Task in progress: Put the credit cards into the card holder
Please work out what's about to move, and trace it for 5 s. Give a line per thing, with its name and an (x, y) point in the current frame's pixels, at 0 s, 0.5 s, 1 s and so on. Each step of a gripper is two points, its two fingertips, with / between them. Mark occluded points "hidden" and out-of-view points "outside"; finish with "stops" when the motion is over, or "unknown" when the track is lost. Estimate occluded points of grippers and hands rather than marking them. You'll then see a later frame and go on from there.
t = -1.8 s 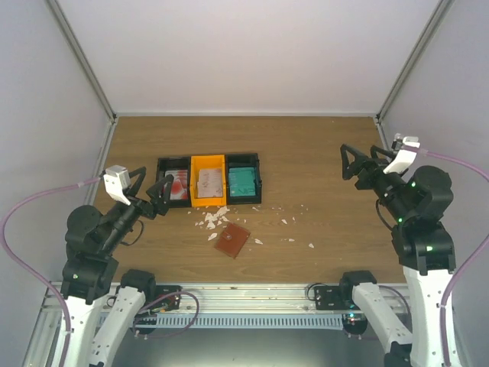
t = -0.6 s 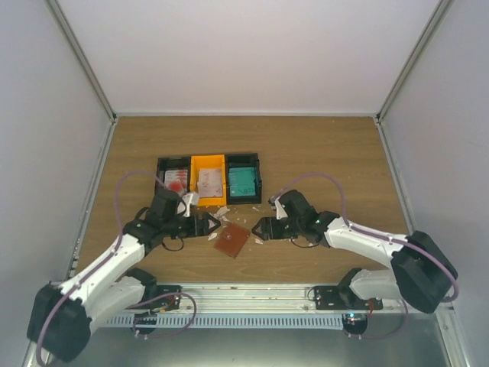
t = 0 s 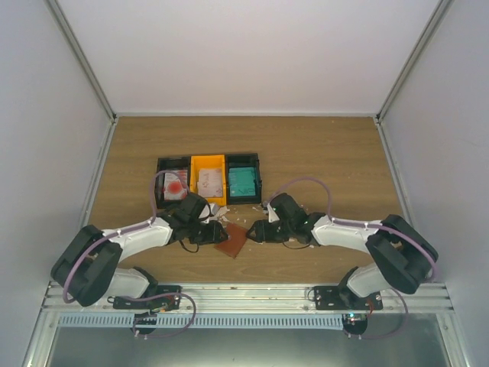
brown leather card holder: (232, 240) (234, 240) (237, 237) (238, 236) (238, 237) (238, 241) (244, 244) (251, 237) (251, 236) (245, 238) (241, 239)
robot's left gripper: (218, 238)/(227, 237) (223, 239)/(226, 239) (225, 239)/(227, 239) (217, 237)/(229, 235) (217, 247)/(227, 245) (220, 249)/(227, 248) (228, 237)/(233, 236) (240, 221)/(247, 221) (224, 233)/(236, 232) (219, 238)/(233, 234) (222, 244)/(232, 239)
robot's right gripper: (247, 235)/(258, 236) (242, 239)/(251, 240) (240, 237)/(247, 239) (242, 217)/(257, 215) (242, 222)/(251, 219) (249, 241)/(253, 240) (250, 257)/(255, 255) (257, 249)/(267, 246) (258, 232)/(272, 228) (253, 244)/(260, 243) (250, 248)/(254, 248)

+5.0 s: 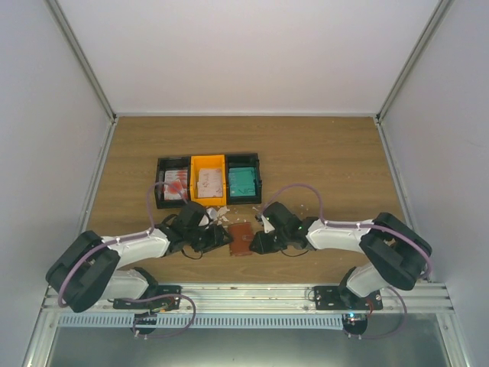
brown leather card holder: (241, 239) (239, 238) (240, 236) (241, 233) (241, 233) (241, 233) (247, 231) (243, 232) (249, 232) (253, 232) (254, 232)
robot's left gripper: (222, 244)/(232, 240) (231, 242)/(236, 240) (235, 236)/(236, 236) (235, 235)/(235, 235) (234, 235)/(235, 235) (234, 235)/(235, 235) (223, 232)/(237, 228) (217, 221)/(234, 217) (222, 223)/(236, 221) (239, 227)/(246, 225) (237, 235)/(246, 233)
robot's right gripper: (250, 248)/(254, 248) (247, 248)/(250, 247) (241, 235)/(255, 233) (246, 233)/(256, 232) (258, 233)/(269, 232) (252, 233)/(258, 233) (262, 225)/(263, 225) (251, 222)/(252, 222) (275, 225)/(276, 225) (279, 226)/(280, 226) (281, 228)/(282, 228)

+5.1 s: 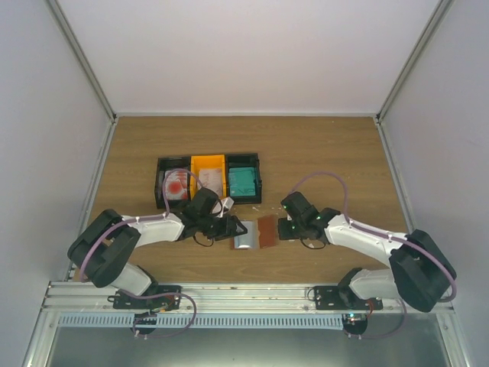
brown leather card holder: (254, 232) (255, 233) (264, 233) (267, 232) (267, 232) (269, 232) (273, 230) stops
robot's left gripper: (236, 234)/(247, 231) (238, 235)/(247, 233) (246, 234)/(253, 232) (253, 232)/(260, 231) (255, 232)/(262, 231) (255, 233)/(262, 231) (256, 233)/(263, 232) (259, 231)/(267, 229) (251, 226)/(260, 225) stops
robot's right gripper: (282, 229)/(283, 229) (282, 230)/(285, 230) (275, 214)/(287, 213) (277, 217)/(285, 216) (266, 220)/(273, 218) (268, 232)/(277, 230) (277, 232)/(288, 230) (272, 236)/(285, 234) (263, 237)/(275, 239) (260, 218)/(272, 220) (270, 230)/(291, 227)

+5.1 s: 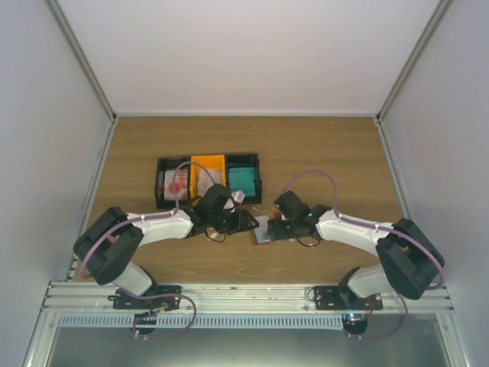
brown leather card holder: (272, 228) (268, 229) (265, 229) (261, 230) (258, 231) (254, 228) (251, 226) (251, 226) (252, 226) (258, 228) (261, 228)
robot's left gripper: (248, 227)/(258, 225) (251, 229)/(261, 226) (252, 231)/(260, 228) (252, 230)/(261, 227) (252, 223)/(261, 220) (238, 228)/(250, 223) (234, 230)/(248, 224) (237, 229)/(247, 225) (239, 228)/(247, 225) (252, 221)/(261, 218) (263, 221)/(272, 219)
robot's right gripper: (268, 232)/(290, 228) (266, 232)/(286, 228) (266, 229)/(280, 228) (255, 243)/(274, 236) (258, 237)/(270, 234) (259, 233)/(263, 232) (259, 233)/(263, 232) (259, 233)/(263, 232) (259, 234)/(262, 233) (265, 237)/(270, 236) (277, 225)/(283, 225)

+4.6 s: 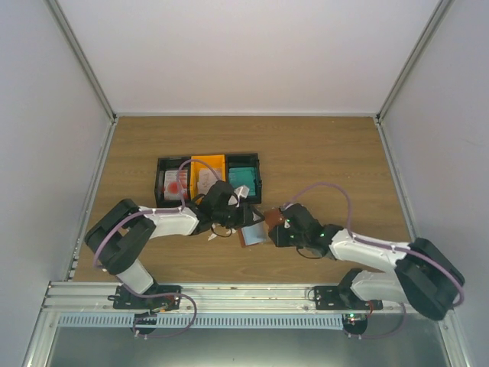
robot's left gripper: (256, 221)/(264, 218) (268, 220)/(276, 217) (273, 222)/(281, 220) (273, 225)/(277, 225) (271, 225)/(275, 225) (259, 214)/(266, 215) (239, 186)/(250, 189) (246, 173)/(256, 182) (242, 178)/(248, 185) (246, 184)/(250, 189) (247, 185)/(249, 189)
robot's right gripper: (269, 234)/(275, 234) (282, 224)/(289, 225) (289, 218)/(294, 219) (278, 230)/(278, 230) (284, 235)/(286, 235) (272, 221)/(277, 221) (259, 214)/(265, 214) (266, 199)/(272, 200) (266, 198)/(273, 199) (264, 195)/(272, 196) (263, 193)/(270, 194)

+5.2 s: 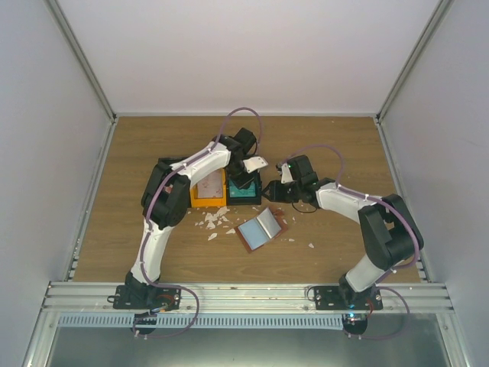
teal credit card: (242, 183) (242, 183) (242, 183) (242, 183) (242, 183) (243, 183) (243, 183) (245, 172) (248, 171) (253, 173) (251, 169)
robot's left gripper: (246, 185)/(249, 188) (246, 186)/(249, 189) (247, 191)/(250, 195) (247, 194)/(250, 199) (248, 196)/(251, 200) (247, 197)/(250, 201) (249, 193)/(250, 194) (249, 163)/(250, 163) (245, 164)/(246, 164) (249, 167)/(249, 167) (246, 171)/(249, 171)
robot's right gripper: (263, 193)/(270, 194) (263, 193)/(270, 194) (263, 195)/(270, 196) (263, 195)/(271, 196) (264, 196)/(271, 197) (264, 196)/(271, 197) (264, 196)/(271, 197) (266, 181)/(278, 181) (262, 186)/(270, 179) (256, 192)/(257, 187) (252, 177)/(252, 177)

